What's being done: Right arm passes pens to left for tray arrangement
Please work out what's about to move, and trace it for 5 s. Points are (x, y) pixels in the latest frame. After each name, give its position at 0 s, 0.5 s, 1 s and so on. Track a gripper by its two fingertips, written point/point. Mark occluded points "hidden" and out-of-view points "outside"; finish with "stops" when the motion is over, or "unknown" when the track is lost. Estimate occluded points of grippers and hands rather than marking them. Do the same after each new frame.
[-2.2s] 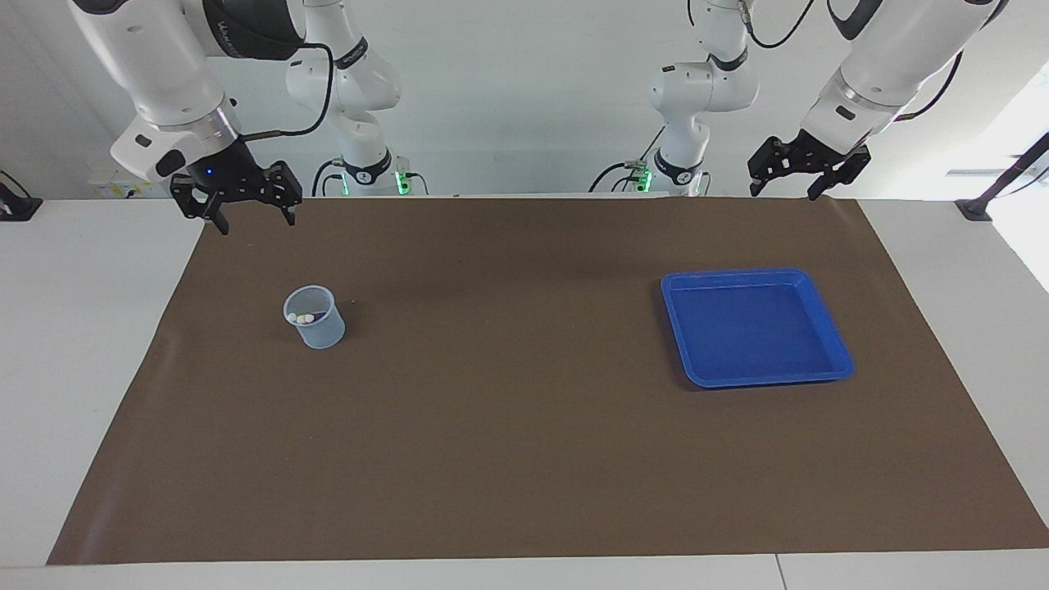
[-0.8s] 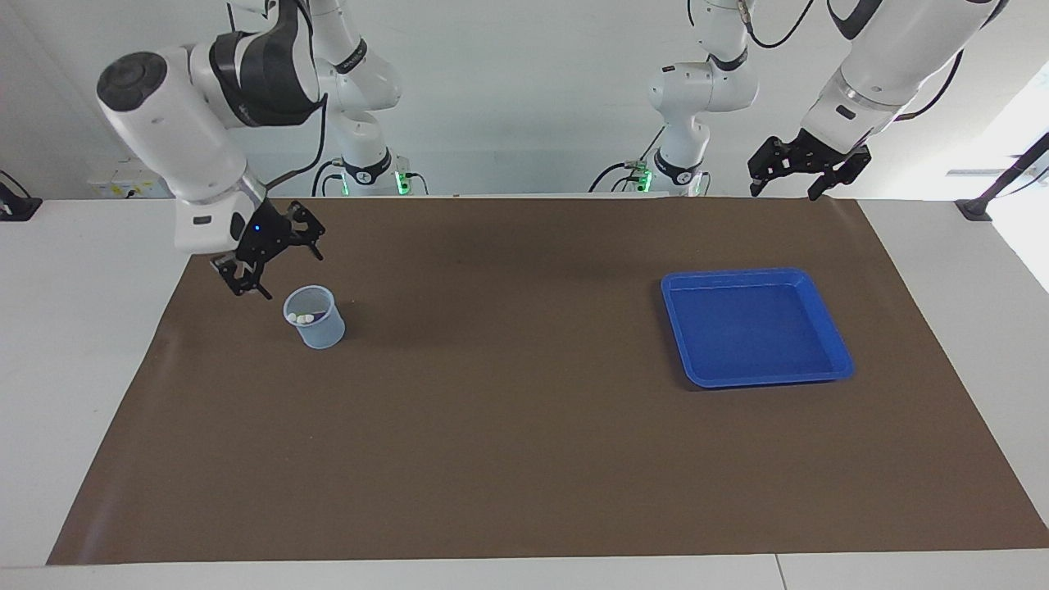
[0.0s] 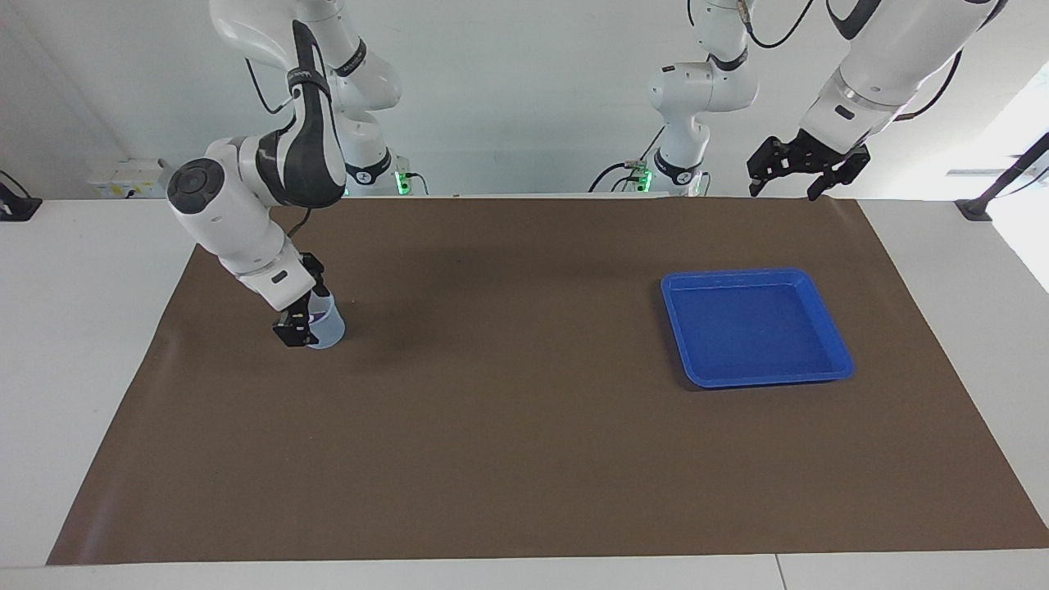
purple pen: (313, 323) (313, 323) (313, 323) (313, 323) (313, 323) (313, 322) (313, 318) (318, 297) (339, 246) (422, 226) (514, 230)
robot's left gripper: (756, 192)/(810, 194) (756, 192)/(809, 194) (756, 192)/(809, 194) (756, 192)/(809, 194) (756, 192)/(809, 194) (756, 192)/(810, 194) (756, 192)/(809, 194) (756, 192)/(809, 194) (750, 192)/(802, 192) (723, 206)/(749, 187) (674, 212)/(676, 176)
robot's right gripper: (314, 342)/(325, 298) (310, 336)/(318, 305) (312, 333)/(319, 304) (311, 332)/(317, 305) (311, 330)/(316, 306) (312, 328)/(316, 308) (312, 320)/(315, 309) (302, 306)/(305, 298) (308, 241)/(315, 232) (397, 222)/(406, 216) (495, 230)/(503, 227)

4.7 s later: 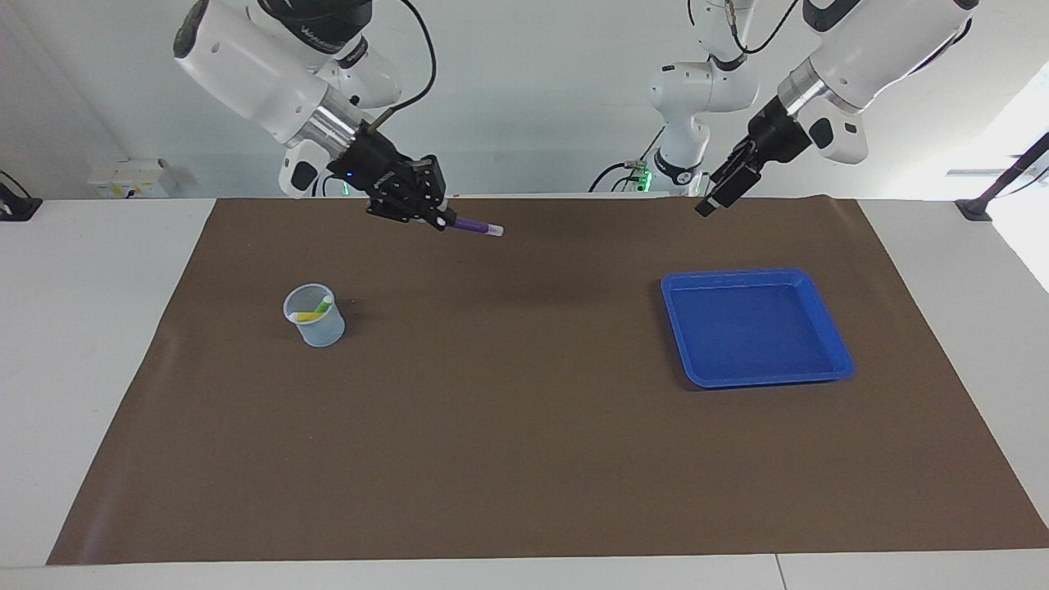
purple pen: (469, 225) (547, 234) (592, 215) (597, 211) (597, 211) (597, 211) (597, 211) (599, 212) (613, 217) (671, 240) (710, 274)
robot's left gripper: (704, 210)/(717, 182) (657, 218)/(647, 178) (633, 241)/(613, 201) (615, 241)/(598, 199) (601, 235)/(590, 203) (605, 229)/(596, 203) (601, 221)/(599, 214) (603, 222)/(600, 214) (616, 228)/(613, 221) (669, 251)/(671, 246) (711, 279)/(717, 277)
robot's right gripper: (444, 226)/(453, 221) (519, 230)/(526, 227) (574, 209)/(581, 206) (571, 208)/(578, 205) (571, 208)/(578, 205) (571, 208)/(578, 205) (571, 207)/(578, 205) (567, 208)/(579, 204) (522, 211)/(564, 198) (435, 242)/(476, 221) (336, 266)/(370, 247)

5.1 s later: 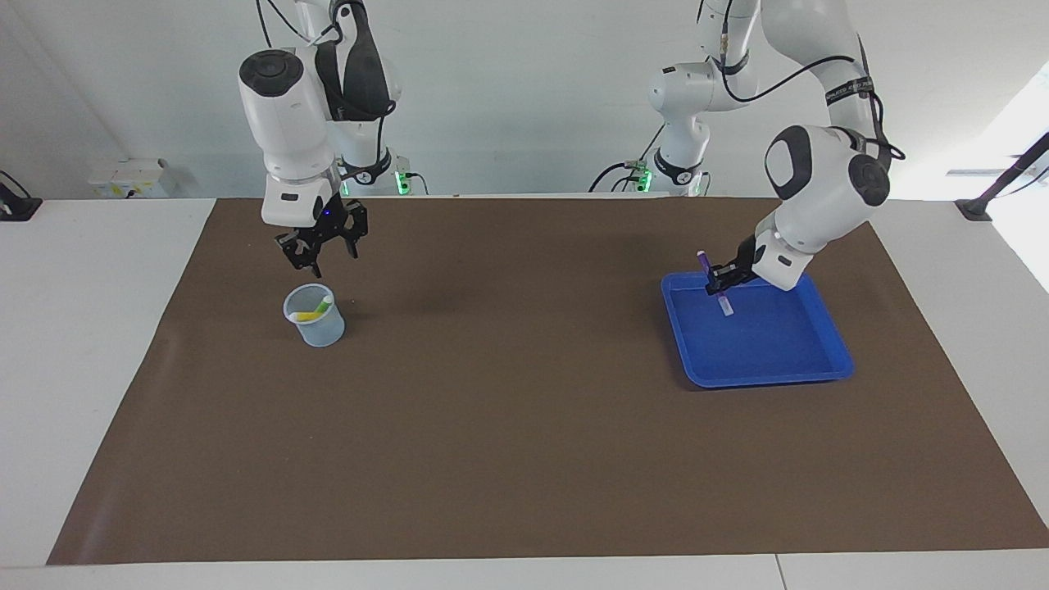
purple pen: (716, 284) (708, 312) (710, 316) (701, 321) (710, 320) stops
robot's left gripper: (711, 291)/(718, 289) (703, 318)/(710, 318) (705, 322)/(713, 321) (698, 321)/(722, 320) (693, 320)/(732, 318) (695, 317)/(734, 314) (704, 303)/(743, 295) (701, 258)/(735, 241) (687, 235)/(720, 216) stops
robot's right gripper: (320, 274)/(354, 256) (320, 303)/(348, 288) (322, 309)/(348, 294) (312, 311)/(335, 297) (314, 310)/(333, 299) (316, 310)/(333, 300) (317, 309)/(334, 300) (319, 308)/(333, 300) stops

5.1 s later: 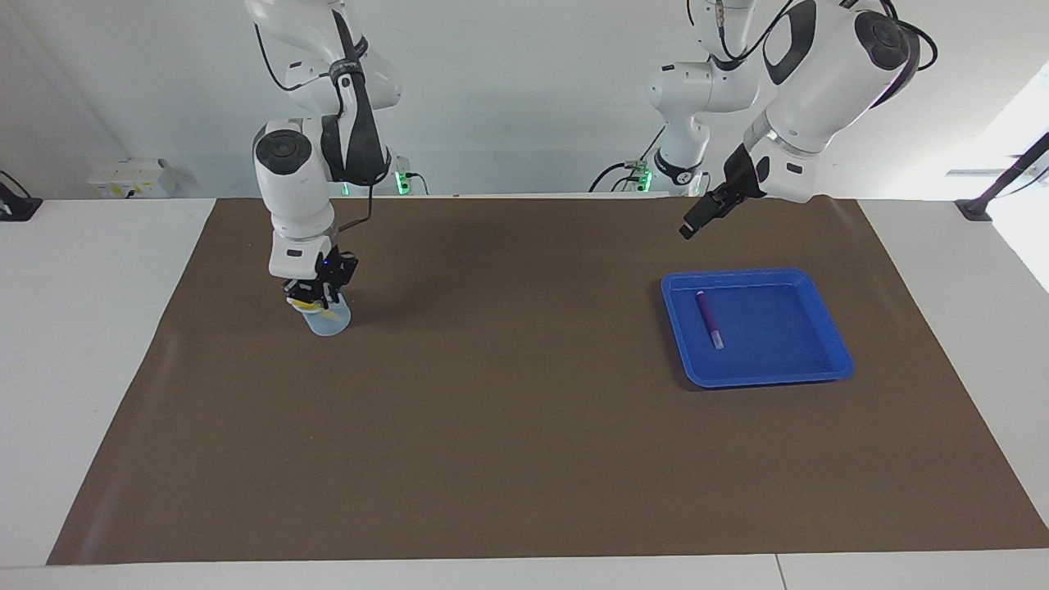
green pen: (325, 305) (319, 265) (398, 227) (545, 214) (589, 201) stops
robot's left gripper: (687, 234)/(718, 214) (687, 234)/(718, 214) (679, 232)/(702, 208) (678, 231)/(676, 194) (658, 224)/(639, 180) (619, 213)/(600, 168) (604, 213)/(582, 170) (596, 219)/(576, 184) (591, 216)/(578, 191) (588, 210)/(584, 202) (589, 210)/(584, 202)
robot's right gripper: (326, 307)/(334, 302) (306, 276)/(317, 271) (386, 223)/(396, 218) (523, 219)/(531, 217) (567, 198)/(573, 197) stops

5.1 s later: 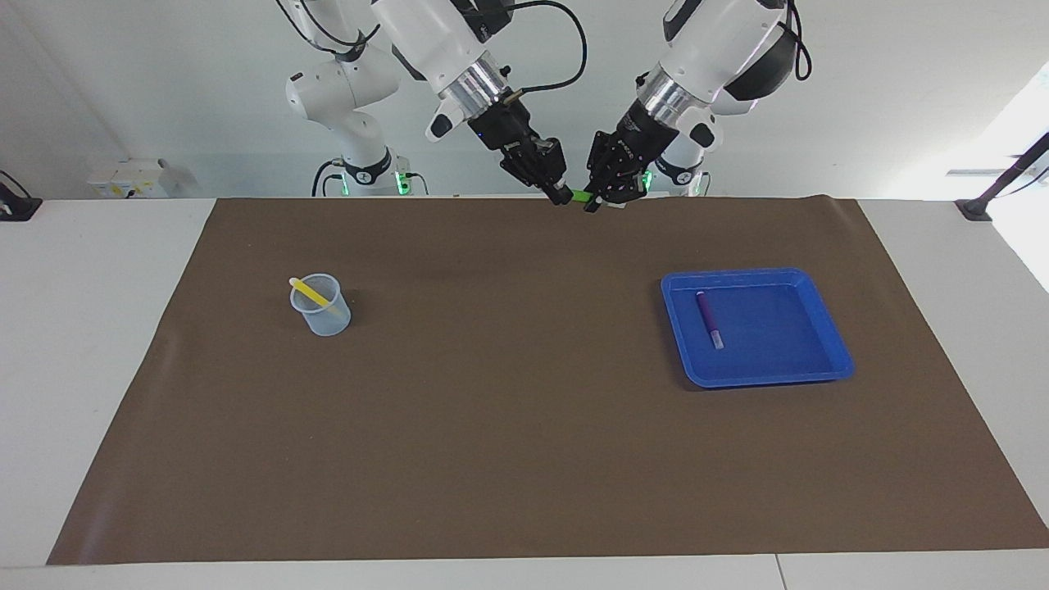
green pen: (590, 197) (599, 203) (637, 220) (685, 239) (726, 260) (748, 286) (749, 308) (749, 315) stops
robot's left gripper: (589, 210)/(584, 202) (598, 215)/(594, 207) (634, 231)/(630, 224) (680, 248)/(680, 242) (724, 263)/(729, 260) (748, 294)/(755, 293) (743, 312)/(750, 311) (743, 319)/(750, 318) (736, 320)/(759, 316) (732, 319)/(769, 313) (744, 304)/(784, 298)
robot's right gripper: (563, 201)/(569, 201) (553, 201)/(574, 198) (502, 208)/(543, 200) (360, 228)/(408, 204) (289, 262)/(330, 228) (275, 297)/(297, 270) (284, 300)/(302, 274) (291, 295)/(308, 272) (293, 293)/(307, 275) (295, 289)/(304, 278) (290, 286)/(295, 280)

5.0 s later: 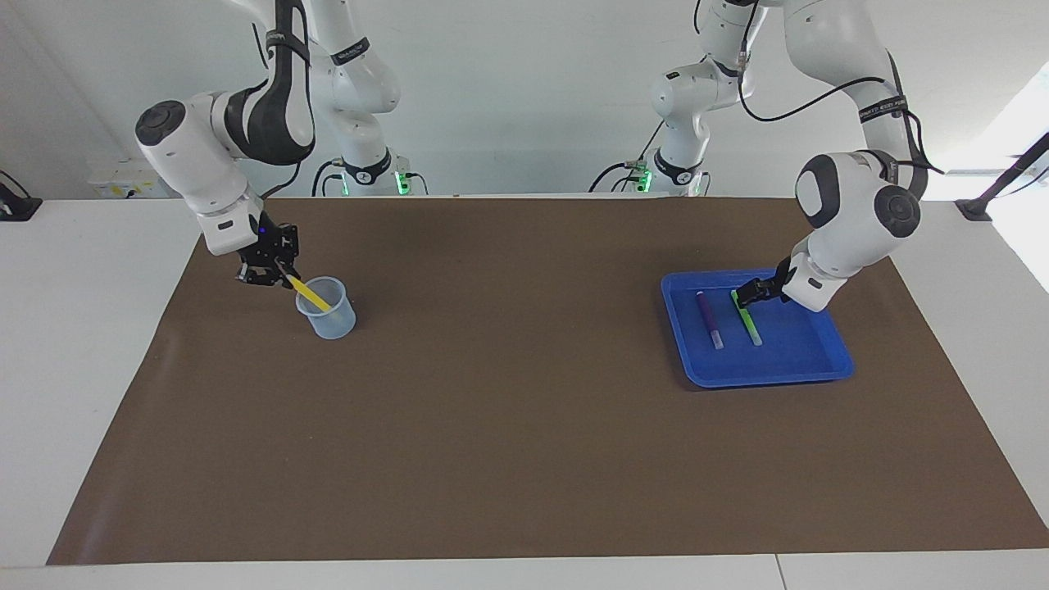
yellow pen: (311, 297) (348, 257) (454, 250) (530, 242) (564, 237) (583, 236) stops
robot's left gripper: (744, 305)/(783, 298) (736, 277)/(770, 261) (693, 246)/(706, 217) (666, 243)/(663, 208) (636, 260)/(636, 226) (615, 264)/(618, 232) (595, 253)/(602, 225) (586, 250)/(591, 230) (584, 248)/(588, 233) (583, 249)/(586, 236) (580, 245)/(582, 239)
robot's right gripper: (290, 287)/(296, 280) (322, 240)/(329, 233) (448, 225)/(457, 220) (514, 212)/(523, 208) (560, 206)/(569, 202) (573, 214)/(582, 210) stops

